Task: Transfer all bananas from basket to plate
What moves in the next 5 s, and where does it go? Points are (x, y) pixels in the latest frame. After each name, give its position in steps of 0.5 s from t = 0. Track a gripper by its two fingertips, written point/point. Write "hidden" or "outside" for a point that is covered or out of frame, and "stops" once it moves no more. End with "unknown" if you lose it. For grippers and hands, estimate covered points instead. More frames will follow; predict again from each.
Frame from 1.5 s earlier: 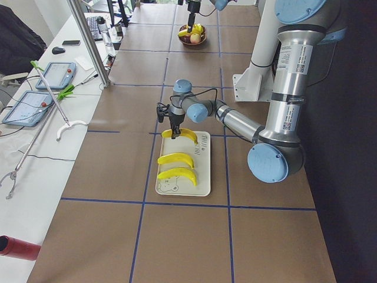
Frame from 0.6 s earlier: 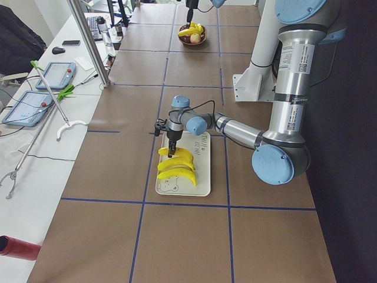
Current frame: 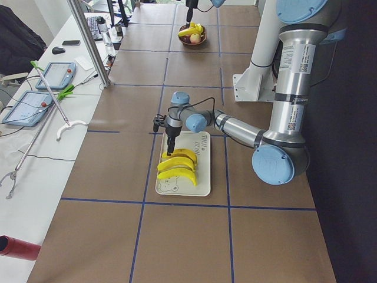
yellow banana: (189, 32) (189, 32) (189, 32) (189, 32) (189, 32) (189, 32) (190, 31) (187, 26) (184, 23) (189, 41) (191, 48)
robot's left gripper: (169, 155)/(169, 144) (166, 134)/(165, 121) (167, 108)/(164, 96) (171, 105)/(167, 92) (170, 105)/(167, 92) (170, 105)/(167, 92) (170, 104)/(167, 92) (170, 103)/(167, 91) (171, 96)/(168, 83) (167, 80)/(164, 66) (167, 70)/(162, 55)
robot's right gripper: (187, 28)/(188, 27) (191, 27)/(191, 24) (195, 24)/(194, 19) (194, 28)/(193, 22) (194, 32)/(192, 26) (195, 33)/(193, 27) (195, 31)/(195, 29) (193, 22)/(193, 20) (182, 23)/(183, 22) (184, 36)/(185, 36) (195, 51)/(195, 51)

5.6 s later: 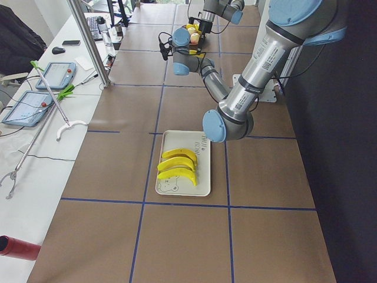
yellow banana: (193, 54) (193, 54) (194, 54) (191, 58) (179, 79) (178, 102) (180, 127) (182, 139) stops
robot's left gripper: (183, 61)/(178, 46) (187, 59)/(183, 46) (187, 57)/(185, 52) (184, 59)/(182, 54) (171, 79)/(169, 74) (166, 120)/(165, 115) (170, 140)/(168, 135) (172, 141)/(171, 135) (174, 143)/(172, 129) (173, 136)/(172, 121) (158, 149)/(162, 133)
robot's right gripper: (198, 55)/(198, 54) (198, 54)/(199, 54) (198, 54)/(199, 54) (199, 48)/(199, 48) (202, 39)/(203, 40) (194, 34)/(196, 33) (188, 31)/(190, 29) (187, 30)/(189, 27) (184, 27)/(186, 24) (178, 18)/(178, 14) (177, 6)/(176, 2)

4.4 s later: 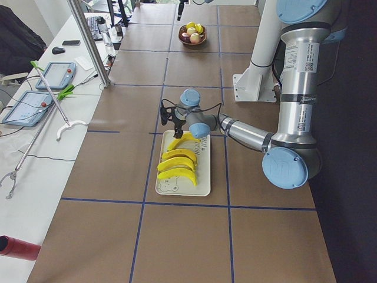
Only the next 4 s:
robot's left gripper: (175, 137)/(173, 122) (162, 142)/(164, 126) (153, 172)/(160, 155) (163, 192)/(166, 171) (166, 202)/(169, 181) stops
robot's right gripper: (179, 21)/(180, 17) (177, 9)/(176, 5) (181, 3)/outside (184, 5)/(183, 2) (184, 4)/(184, 1) (187, 2)/outside outside stops

